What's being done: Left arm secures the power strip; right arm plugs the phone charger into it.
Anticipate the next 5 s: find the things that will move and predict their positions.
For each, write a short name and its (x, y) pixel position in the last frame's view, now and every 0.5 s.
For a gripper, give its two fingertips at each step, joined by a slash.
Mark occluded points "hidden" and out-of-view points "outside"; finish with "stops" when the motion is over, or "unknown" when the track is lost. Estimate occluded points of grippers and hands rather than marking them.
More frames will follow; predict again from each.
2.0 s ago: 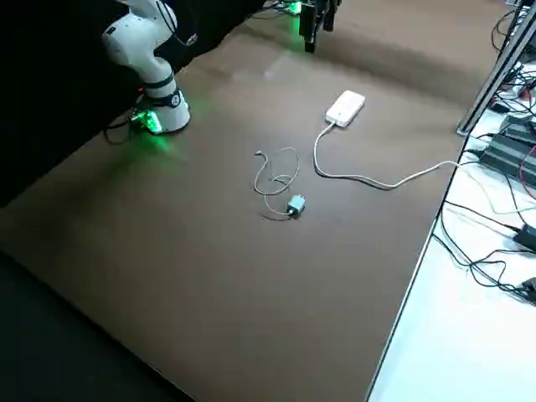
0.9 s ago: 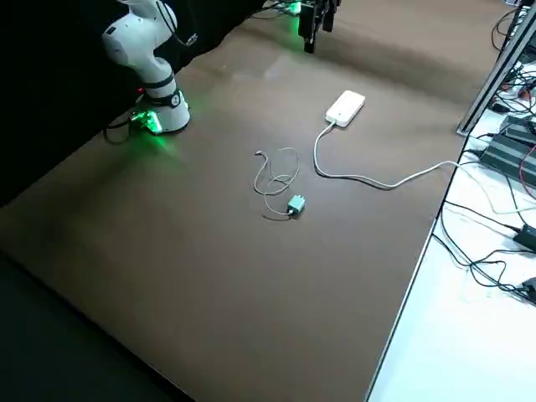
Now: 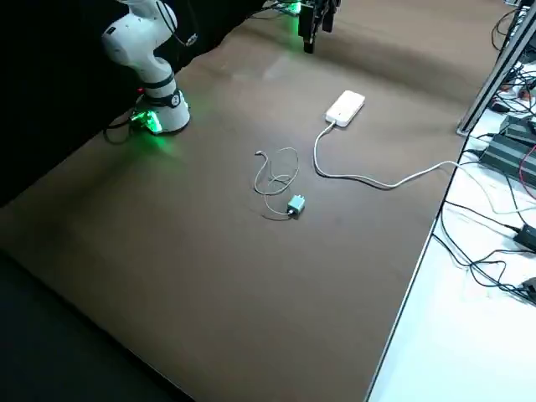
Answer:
robot's left gripper: outside outside outside outside outside outside (396, 16)/(396, 16) (389, 35)/(389, 35) (384, 51)/(384, 51) (376, 60)/(376, 60) (364, 74)/(364, 74)
robot's right gripper: (309, 52)/(326, 32) (307, 55)/(324, 35) (300, 83)/(309, 59) (296, 122)/(292, 92) (286, 154)/(268, 126) (293, 164)/(269, 142) (300, 187)/(276, 169) (308, 209)/(284, 194) (311, 213)/(287, 201) (308, 210)/(283, 199) (306, 210)/(282, 199)

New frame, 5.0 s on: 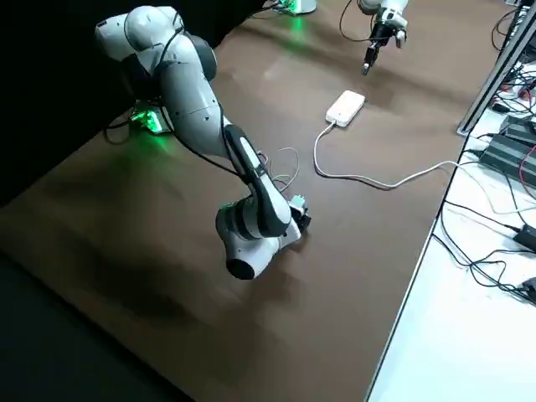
robot's left gripper: (364, 74)/(364, 74) (355, 84)/(355, 84) (358, 89)/(358, 89) (357, 94)/(357, 94) stops
robot's right gripper: (306, 210)/(282, 199) (306, 211)/(283, 199) (309, 212)/(286, 199) (312, 211)/(290, 198) (310, 211)/(288, 199) (306, 210)/(285, 197) (306, 209)/(288, 198) (306, 209)/(291, 201) (305, 208)/(293, 202) (303, 209)/(292, 201) (308, 195)/(296, 185)

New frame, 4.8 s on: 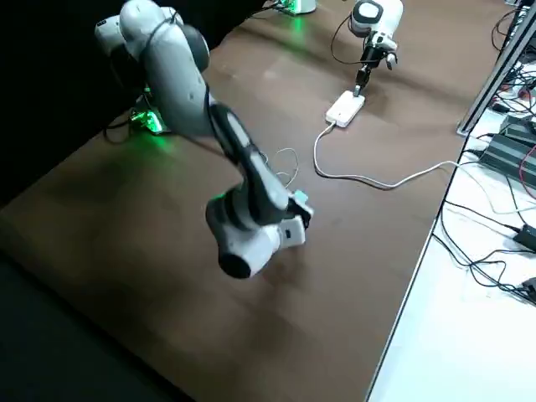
teal phone charger with white cable: (299, 199) hidden hidden hidden (347, 103) (340, 96) (334, 88) (331, 89) (332, 94) (337, 96) (340, 97)
robot's right gripper: (304, 205)/(293, 196) (317, 168)/(308, 154) (337, 135)/(334, 118) (346, 117)/(348, 101) (349, 102)/(355, 90) (335, 92)/(341, 82) (330, 87)/(335, 79) (325, 94)/(330, 86) (329, 96)/(334, 89) (334, 100)/(340, 93) (339, 97)/(346, 90)

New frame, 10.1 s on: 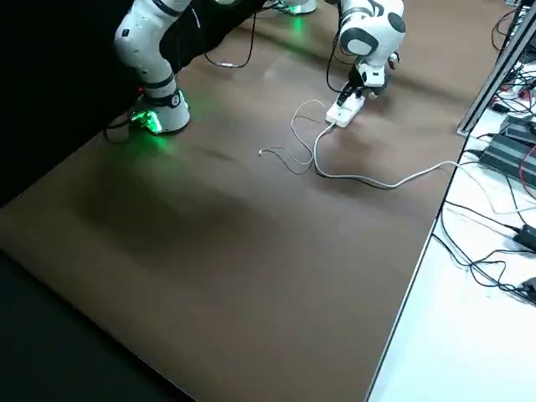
robot's left gripper: (358, 96)/(358, 96) (358, 96)/(358, 96) (358, 96)/(358, 96) (359, 96)/(359, 96) (359, 96)/(359, 96) (359, 96)/(359, 96) (359, 96)/(359, 96) (364, 94)/(364, 94) (373, 81)/(373, 81) (385, 57)/(385, 57) (398, 34)/(399, 37)
robot's right gripper: (340, 104)/(345, 98) (340, 104)/(345, 98) (340, 105)/(345, 98) (340, 107)/(345, 100) (340, 107)/(345, 100) (342, 112)/(351, 101) (352, 105)/(363, 91) (371, 87)/(389, 70) (350, 74)/(373, 56) (330, 74)/(350, 54) (322, 64)/(342, 44)

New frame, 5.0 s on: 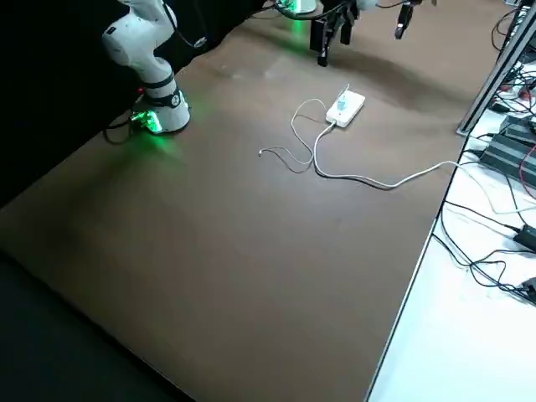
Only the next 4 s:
robot's left gripper: (398, 34)/(399, 37) (410, 16)/(414, 17) outside outside outside outside outside stops

